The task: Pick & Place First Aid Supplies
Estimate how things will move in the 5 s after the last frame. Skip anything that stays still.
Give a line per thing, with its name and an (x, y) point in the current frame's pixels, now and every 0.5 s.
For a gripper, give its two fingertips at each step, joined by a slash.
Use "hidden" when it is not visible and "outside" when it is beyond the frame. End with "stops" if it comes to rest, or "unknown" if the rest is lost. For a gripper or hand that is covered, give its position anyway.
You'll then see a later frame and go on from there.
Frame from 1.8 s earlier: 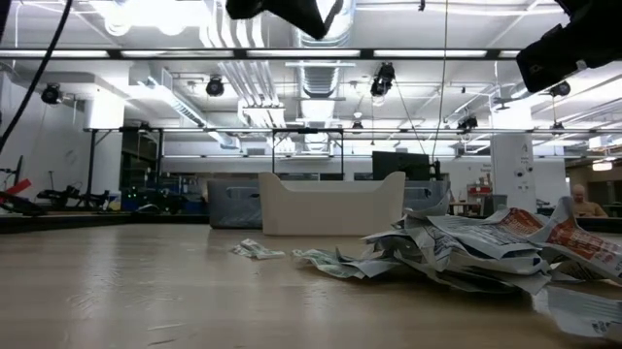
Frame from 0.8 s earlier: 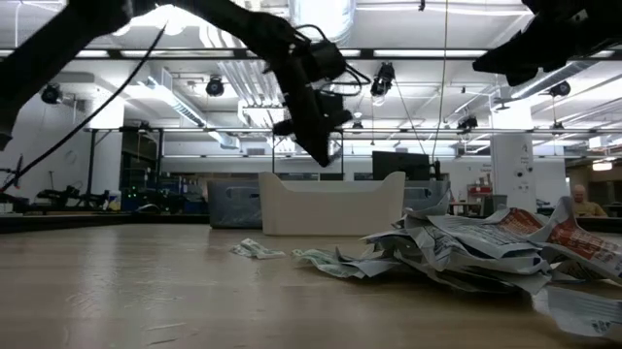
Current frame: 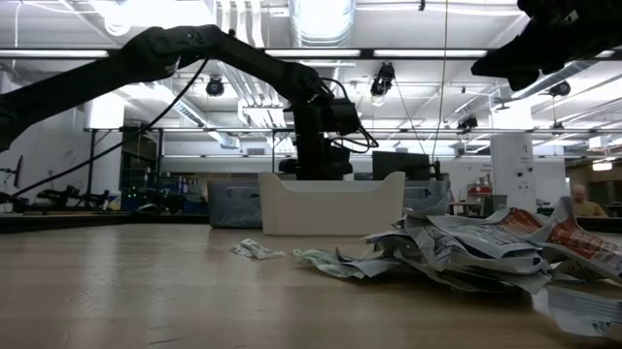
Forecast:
green-printed bandage packet: (257, 250) (257, 250) (257, 250) (257, 250) (257, 250) (252, 248) (244, 244) (264, 242) (273, 240) (287, 203) (304, 166)
robot's left gripper: (314, 206)/(314, 207) (309, 190)/(317, 190) (306, 107)/(315, 101) (269, 124)/(266, 120) (274, 204)/(264, 211) (269, 227)/(258, 236) (249, 244)/(241, 251) (248, 247)/(248, 247) (264, 234)/(264, 234) (272, 215)/(272, 215) (339, 92)/(339, 92)

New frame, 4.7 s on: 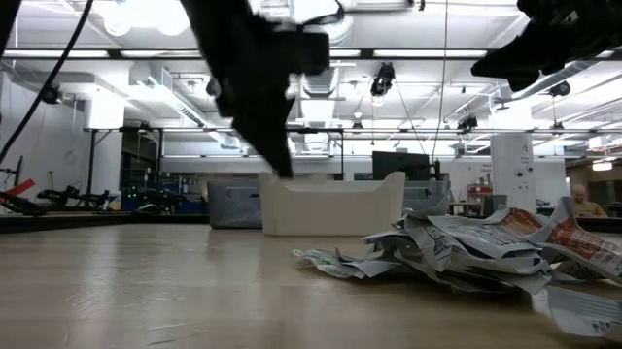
green-printed bandage packet: (295, 179) (309, 158) (323, 136) hidden hidden hidden hidden hidden hidden hidden hidden
robot's left gripper: (288, 178)/(288, 178) (337, 77)/(337, 77) (321, 113)/(321, 113) (326, 156)/(326, 156) (323, 182)/(323, 182) (318, 198)/(318, 198) (316, 192)/(323, 193) (334, 126)/(343, 122) (339, 78)/(346, 69) (318, 96)/(321, 92) (337, 166)/(339, 162)

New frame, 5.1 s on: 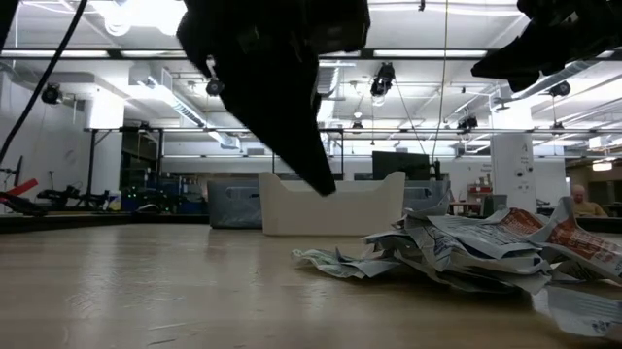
green-printed bandage packet: (322, 257) (322, 257) (322, 257) (321, 257) (317, 259) (304, 250) (318, 208) (326, 187) (330, 181) (334, 174) hidden
green-printed bandage packet: (338, 268) (338, 268) (338, 268) (338, 268) (332, 267) (317, 264) stops
robot's left gripper: (332, 184)/(333, 183) (320, 225)/(319, 229) (296, 241)/(294, 247) (331, 198)/(335, 200) (315, 252)/(316, 259) (295, 260)/(295, 261) (323, 223)/(323, 223) (347, 96)/(347, 96) (338, 104)/(338, 104) (329, 146)/(329, 146) (327, 180)/(327, 180)
robot's right gripper: (474, 72)/(472, 75) (474, 72)/(472, 75) (475, 86)/(473, 88) stops

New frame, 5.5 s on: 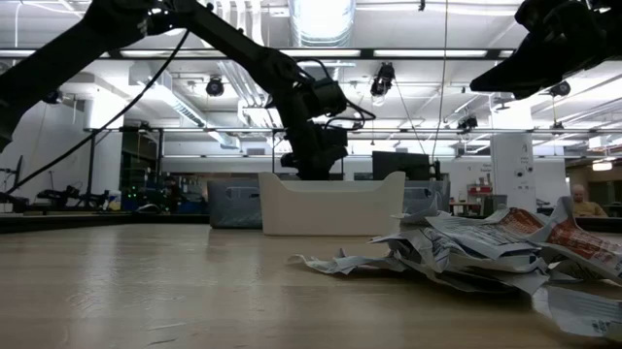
green-printed bandage packet: (320, 264) (320, 264) (320, 264) (320, 264) (320, 264) (320, 264) (320, 264) (319, 264) (313, 264) (306, 262) (291, 254)
robot's left gripper: (324, 195)/(324, 195) (320, 188)/(326, 188) (323, 136)/(331, 131) (336, 89)/(347, 74) (330, 101)/(349, 86) (297, 166)/(320, 157) (292, 211)/(318, 202) (290, 212)/(316, 203) (287, 254)/(313, 247) (255, 285)/(272, 285) (256, 286)/(257, 286)

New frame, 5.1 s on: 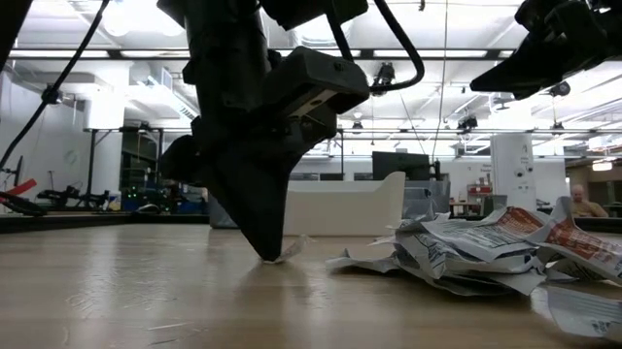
green-printed bandage packet: (288, 252) (303, 142) (334, 90) (329, 123) hidden hidden hidden hidden hidden hidden hidden
robot's left gripper: (260, 274)/(260, 274) (307, 113)/(308, 113) (324, 72)/(324, 72) (316, 138)/(316, 138) (323, 185)/(323, 185) (319, 196)/(320, 196) (310, 174)/(319, 174) (332, 104)/(343, 95) (363, 44)/(375, 26) (348, 139)/(356, 130) (367, 176)/(372, 172)

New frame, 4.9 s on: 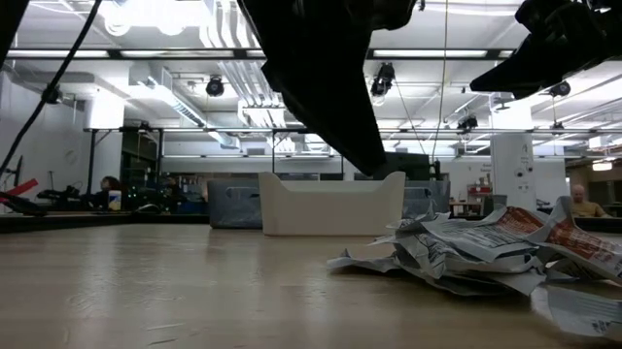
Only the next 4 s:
flat white wipe packet: (364, 263) (365, 264) (352, 266) (294, 260) (286, 257) (282, 259) (269, 250) (251, 234) (236, 174)
crumpled white printed packet: (415, 244) (414, 244) (398, 243) (343, 246) (336, 247) (333, 247) (320, 245) (302, 242) (294, 250)
white gauze packet: (428, 227) (426, 226) (416, 229) (392, 245) stops
robot's left gripper: (373, 167)/(380, 162) (361, 213)/(364, 214) (349, 262)/(352, 271) (275, 252)/(275, 261) (291, 213)/(295, 217) (262, 252)/(263, 262) (259, 262)/(259, 264) (238, 241)/(238, 241) (208, 177)/(208, 177)

